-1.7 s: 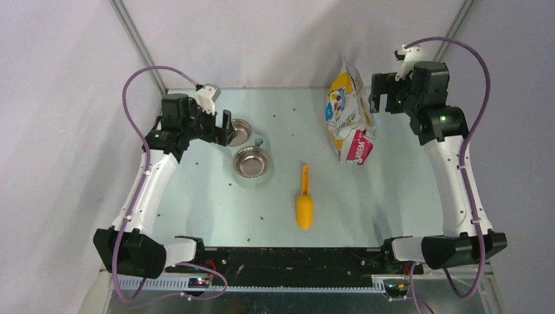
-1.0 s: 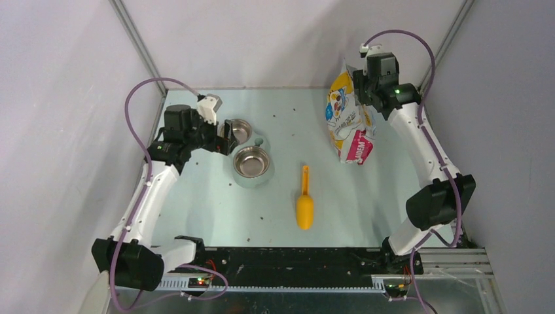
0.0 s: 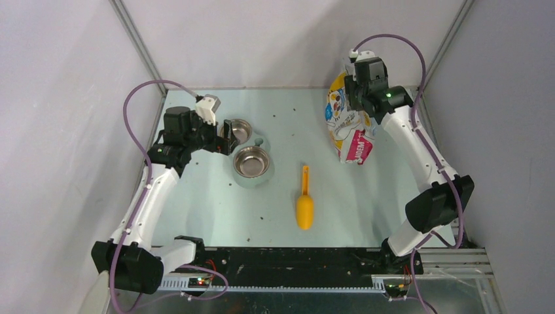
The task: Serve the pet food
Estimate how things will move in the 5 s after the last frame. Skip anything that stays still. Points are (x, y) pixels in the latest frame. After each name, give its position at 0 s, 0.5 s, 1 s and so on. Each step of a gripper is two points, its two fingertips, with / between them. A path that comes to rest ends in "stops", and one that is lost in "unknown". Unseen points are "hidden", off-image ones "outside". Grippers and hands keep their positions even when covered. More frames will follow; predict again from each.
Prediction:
pet food bag: (350, 117) (347, 129) (344, 140) (340, 147) stops
robot's left gripper: (218, 134)/(239, 141) (219, 134)/(240, 141) (226, 130)/(247, 135) (240, 116)/(260, 125) (242, 76)/(267, 80) (304, 82)/(317, 93) (295, 90)/(308, 93) (319, 91)/(327, 92) (333, 98)/(337, 97) (336, 104)/(339, 104) (335, 105)/(341, 105)
robot's right gripper: (352, 102)/(364, 100) (356, 115)/(356, 115) (349, 141)/(349, 141) (335, 146)/(348, 142) (348, 94)/(358, 91) (344, 105)/(349, 103) (347, 99)/(355, 96) (339, 107)/(346, 105) (338, 116)/(344, 113) (349, 109)/(353, 107) (345, 110)/(350, 108)

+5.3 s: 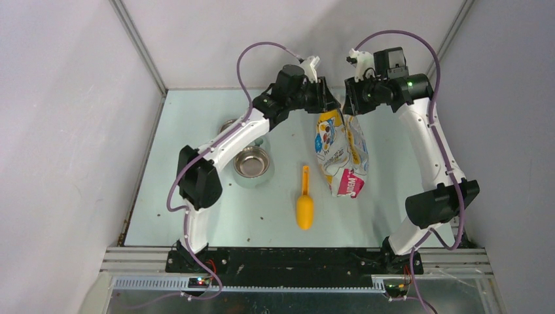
robot's left gripper: (334, 106)/(340, 106) (332, 105)/(341, 106) (335, 113)/(340, 114) (335, 114)/(341, 114) (337, 108)/(340, 107) (322, 107)/(322, 107) (316, 96)/(329, 96) (327, 115)/(341, 117) (331, 113)/(331, 113) (325, 93)/(336, 98) (324, 105)/(339, 112)
robot's right gripper: (344, 111)/(349, 109) (341, 114)/(346, 112) (343, 116)/(346, 115) (345, 116)/(345, 116) (344, 117)/(344, 117) (361, 110)/(361, 110) (348, 115)/(356, 112) (352, 129)/(360, 126) (369, 125)/(369, 125) (362, 123)/(370, 120) (349, 107)/(355, 104)

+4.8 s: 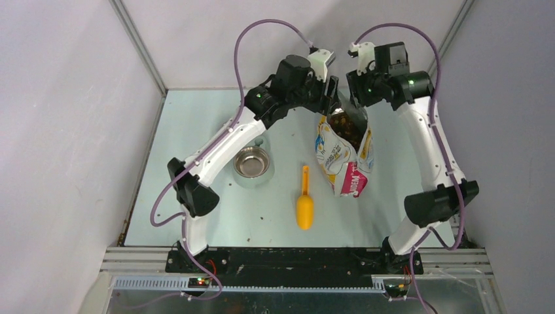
orange plastic scoop: (304, 203) (304, 203) (304, 203) (304, 203) (304, 203) (304, 202) (295, 194) (273, 169) (263, 127) (269, 99) (271, 93)
robot's left gripper: (326, 98)/(340, 104) (329, 112)/(333, 114) (316, 91)/(334, 101) (268, 145)/(284, 162) (285, 167)/(297, 175) (298, 175)/(305, 178) (305, 180)/(305, 180) (281, 146)/(281, 146) (265, 91)/(265, 91) (269, 70)/(269, 70) (268, 62)/(268, 62)
robot's right gripper: (352, 101)/(361, 97) (364, 104)/(364, 104) (365, 103)/(368, 102) (366, 115)/(389, 102) (363, 125)/(383, 114) (366, 123)/(387, 114) (364, 120)/(384, 111) (356, 116)/(376, 103) (307, 116)/(315, 104) (275, 113)/(278, 104) (273, 113)/(275, 106)

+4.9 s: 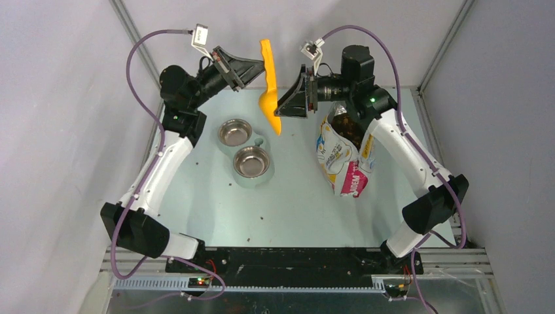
orange plastic scoop: (271, 94) (271, 91) (296, 90) (293, 104) (292, 110) (292, 110) (293, 124) (293, 139) (297, 140) stops
robot's left gripper: (268, 62)/(268, 62) (267, 61)/(267, 61) (245, 91)/(258, 96) (249, 86)/(260, 94) (261, 82)/(270, 82) (267, 86)/(271, 86) (268, 92)/(270, 92) (263, 113)/(265, 114) (265, 106)/(265, 108) (263, 108)/(266, 110) (269, 119)/(273, 121)
robot's right gripper: (274, 113)/(275, 106) (270, 112)/(270, 112) (295, 108)/(295, 108) (301, 123)/(301, 123) (300, 126)/(300, 126) (301, 125)/(301, 125) (298, 133)/(302, 121) (310, 136)/(315, 118) (296, 141)/(298, 133) (298, 132)/(298, 132) (300, 131)/(300, 131)

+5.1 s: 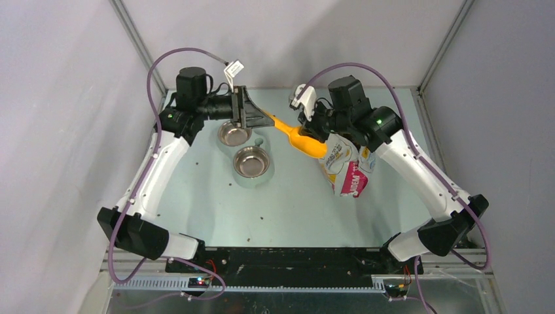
orange plastic scoop: (300, 139) (297, 141) (297, 141) (295, 140) (293, 137) (298, 105) (312, 100) (318, 104) (325, 115) hidden (340, 128)
robot's left gripper: (269, 120)/(274, 122) (273, 122)/(278, 123) (275, 123)/(278, 124) (277, 123)/(279, 124) (277, 122)/(278, 123) (278, 92)/(280, 95) (302, 85)/(306, 87) (309, 95)/(313, 97) (320, 109)/(324, 112) (334, 119)/(338, 122) (336, 129)/(339, 133)
robot's right gripper: (300, 131)/(300, 131) (295, 133)/(296, 133) (296, 131)/(296, 131) (297, 130)/(297, 130) (311, 124)/(321, 109) (354, 112)/(374, 103) (369, 116)/(369, 116) (349, 114)/(349, 114) (346, 114)/(346, 114) (371, 108)/(387, 104) (390, 123)/(409, 120)

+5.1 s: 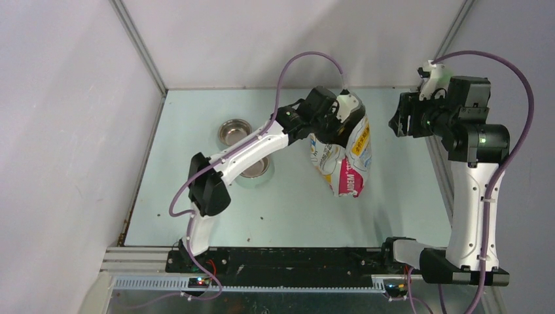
orange plastic scoop: (340, 128) (339, 127) (338, 120) (331, 115) (325, 112) (326, 104) (323, 99) (287, 91) (242, 100) (219, 113) (218, 126)
robot's left gripper: (334, 132)/(337, 136) (335, 133)/(338, 136) (334, 122)/(337, 122) (317, 107)/(319, 104) (306, 107)/(307, 104) (303, 101)/(302, 98) (300, 96)/(299, 93) (265, 92)/(264, 88) (220, 105)/(219, 102) (202, 118)/(202, 115) (201, 128)/(202, 124)
robot's right gripper: (390, 123)/(409, 120) (386, 126)/(403, 124) (387, 138)/(403, 136) (394, 137)/(411, 135) (399, 139)/(415, 137) (403, 142)/(420, 139) (402, 141)/(419, 138) (396, 133)/(413, 129) (391, 128)/(407, 125) (392, 125)/(408, 121) (392, 130)/(409, 127)

